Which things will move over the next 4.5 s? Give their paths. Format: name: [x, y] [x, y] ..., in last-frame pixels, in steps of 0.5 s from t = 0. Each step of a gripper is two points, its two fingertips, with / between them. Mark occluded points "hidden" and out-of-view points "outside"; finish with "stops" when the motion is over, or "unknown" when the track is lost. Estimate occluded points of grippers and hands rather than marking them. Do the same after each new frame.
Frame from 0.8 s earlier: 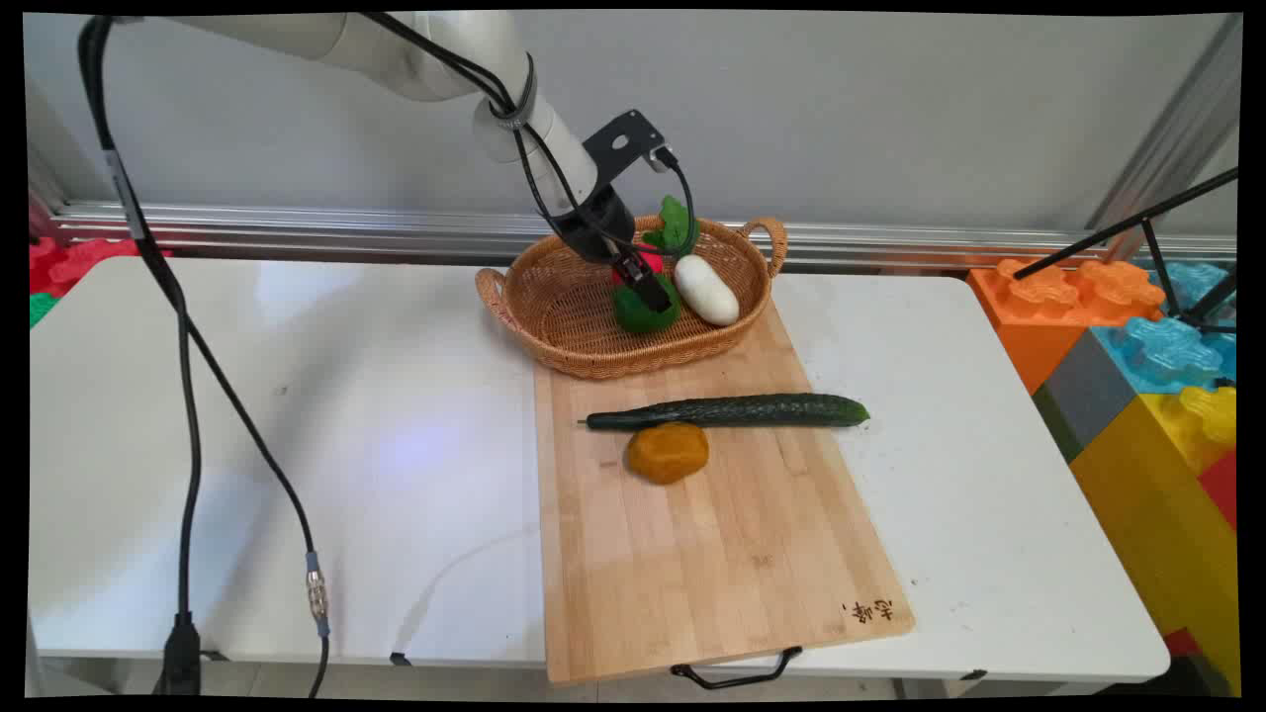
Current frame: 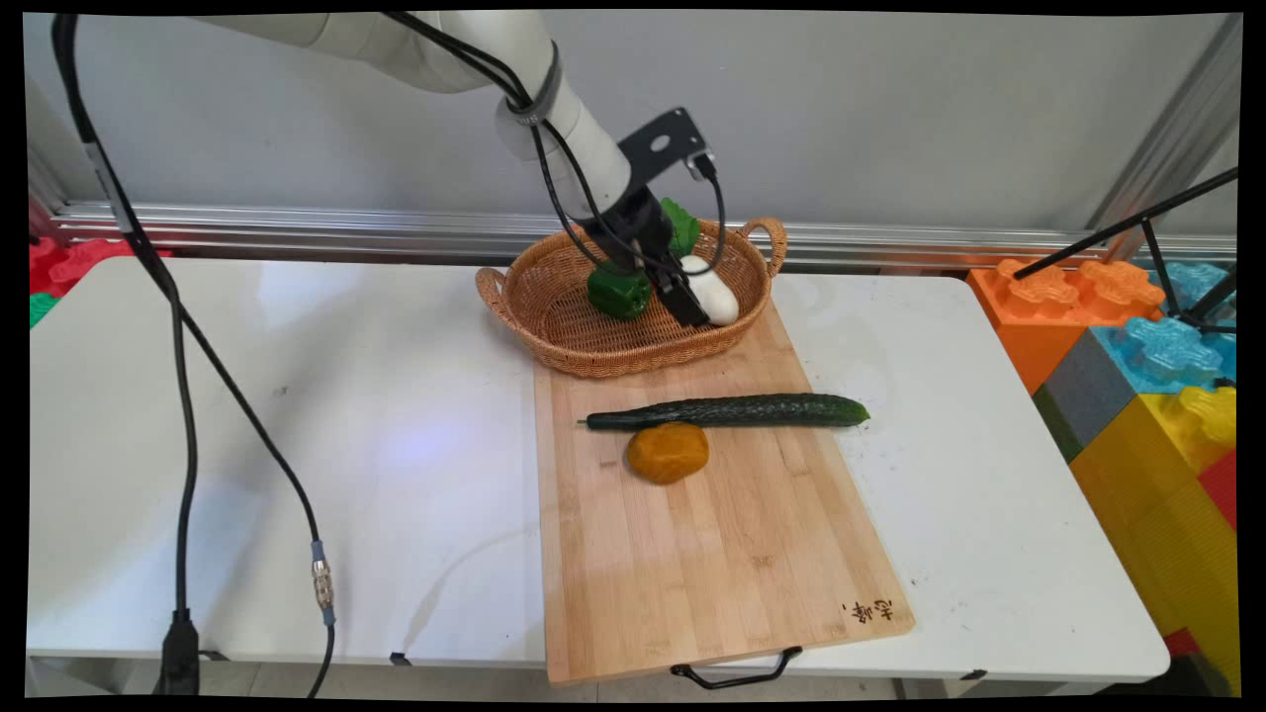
long green cucumber: [726, 411] [726, 411] [726, 411] [726, 411] [727, 407] [731, 376] [735, 345] [721, 324] [686, 314] [650, 305]
black robot gripper: [690, 324]/[704, 320] [714, 380]/[734, 378] [727, 410]/[736, 396] [733, 423]/[733, 400] [736, 425]/[730, 395] [738, 391]/[733, 364] [741, 358]/[736, 333] [722, 335]/[720, 312] [679, 325]/[681, 302] [636, 315]/[643, 293]

